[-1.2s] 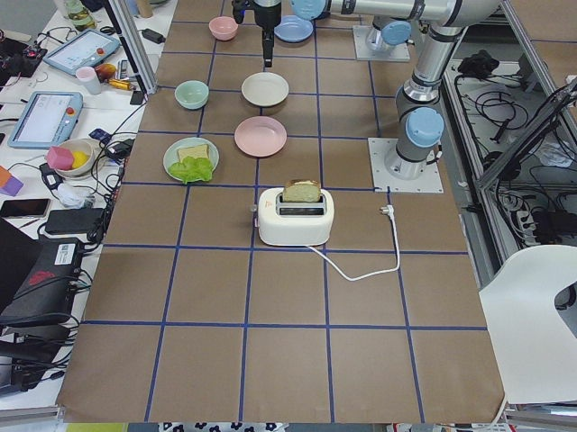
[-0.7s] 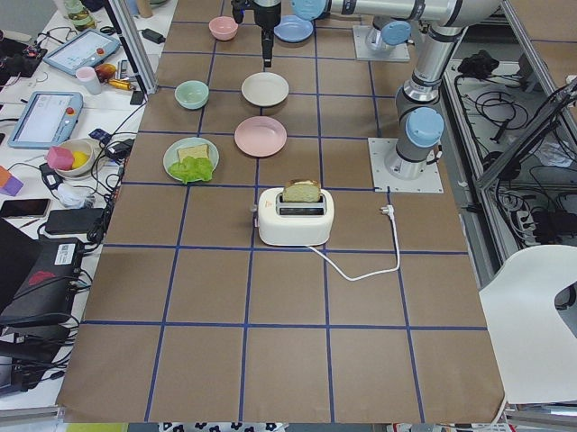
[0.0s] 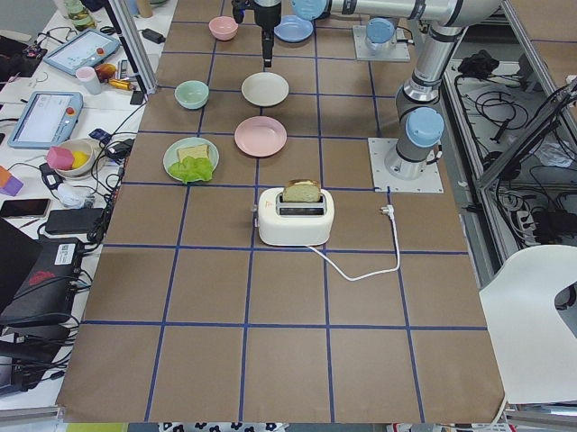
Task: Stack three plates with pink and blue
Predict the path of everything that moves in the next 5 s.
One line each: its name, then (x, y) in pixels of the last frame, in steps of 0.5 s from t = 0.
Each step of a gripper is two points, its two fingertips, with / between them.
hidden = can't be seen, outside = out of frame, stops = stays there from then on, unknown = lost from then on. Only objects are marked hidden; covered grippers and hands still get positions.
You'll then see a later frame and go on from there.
pink plate: (261, 136) (261, 136) (261, 136) (261, 136) (261, 136) (261, 136) (261, 135) (259, 135) (260, 119) (261, 98) (263, 83)
left gripper: (268, 67)/(268, 65) (267, 68)/(267, 65) (267, 68)/(267, 66) (264, 85)/(264, 81) (260, 106)/(261, 102) (260, 118)/(260, 113) (260, 120)/(260, 116) (259, 119)/(259, 116) (258, 102)/(258, 99) (258, 80)/(258, 78) (258, 64)/(258, 62)
right gripper: (276, 23)/(276, 21) (282, 20)/(282, 17) (289, 16)/(289, 13) (290, 17)/(290, 13) (290, 19)/(290, 15) (289, 20)/(289, 17) (288, 21)/(288, 17) (289, 21)/(289, 18) outside outside outside

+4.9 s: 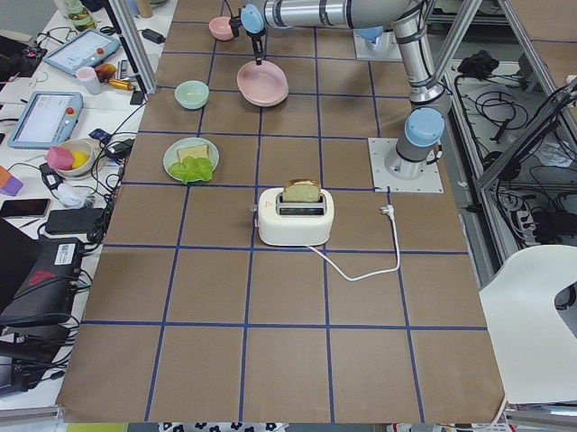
blue plate: hidden hidden (270, 23) (269, 32) (267, 48) (266, 65) (265, 77) (265, 82) stops
right gripper: outside outside (270, 13)/(270, 10) (270, 20)/(270, 18) (270, 36)/(270, 33) (270, 51)/(270, 48) (271, 61)/(271, 58) (272, 62)/(272, 59) (269, 59)/(269, 56) (268, 57)/(268, 54) (267, 55)/(267, 52)

